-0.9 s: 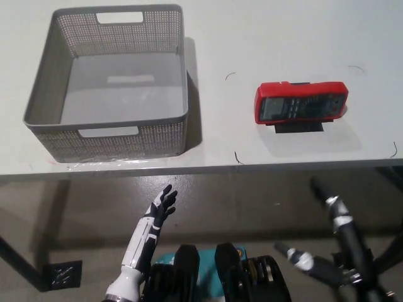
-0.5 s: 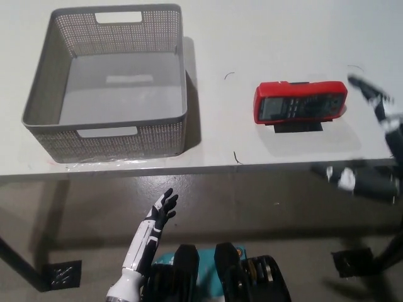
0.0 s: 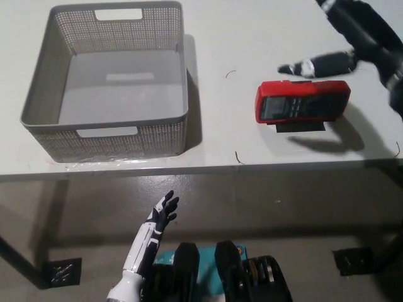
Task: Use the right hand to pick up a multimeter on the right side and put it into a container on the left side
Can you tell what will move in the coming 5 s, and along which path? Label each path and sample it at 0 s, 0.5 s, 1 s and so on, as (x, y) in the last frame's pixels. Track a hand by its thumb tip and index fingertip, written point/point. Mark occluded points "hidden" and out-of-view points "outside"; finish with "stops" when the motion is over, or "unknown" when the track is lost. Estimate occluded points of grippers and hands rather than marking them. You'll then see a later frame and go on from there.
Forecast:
red multimeter: (303, 101) (303, 101) (303, 101) (303, 101) (303, 101) (302, 101) (302, 97) (320, 80) (311, 75) (272, 43) (218, 1)
left robot hand: (164, 203)/(173, 191) (164, 205)/(173, 193) (168, 205)/(176, 193) (173, 205)/(181, 193) (173, 204)/(182, 192) (175, 204)/(183, 193) (175, 205)/(184, 193) (176, 208)/(185, 197) stops
right robot hand: (279, 70)/(302, 0) (282, 79)/(295, 28) (281, 80)/(288, 39) (282, 94)/(284, 57) (287, 119)/(287, 81) (290, 117)/(292, 87) (295, 108)/(301, 81) (312, 82)/(327, 64) (306, 66)/(321, 66) (278, 35)/(289, 39) (224, 0)/(237, 0)

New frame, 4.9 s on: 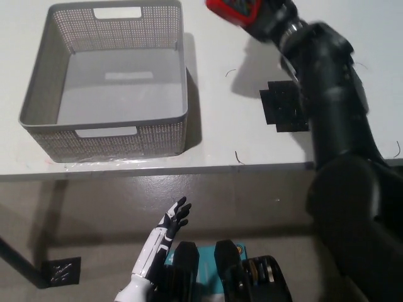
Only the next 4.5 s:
red multimeter: (239, 1) (131, 0) (57, 23) (76, 20) (78, 55) (87, 82) (116, 74) stops
left robot hand: (176, 209)/(185, 198) (178, 209)/(188, 198) (182, 208)/(192, 197) (184, 207)/(195, 196) (188, 205)/(198, 194) (191, 204)/(201, 193) (192, 205)/(203, 194) (190, 207)/(201, 196) (188, 212)/(199, 201) (188, 215)/(198, 204)
right robot hand: (249, 0)/(261, 0) (123, 0)/(142, 0) (46, 3)/(66, 3) (62, 1)/(82, 0) (58, 10)/(80, 0) (56, 19)/(79, 1) (67, 20)/(89, 4) (130, 30)/(151, 14) (214, 107)/(233, 75) (264, 167)/(282, 134)

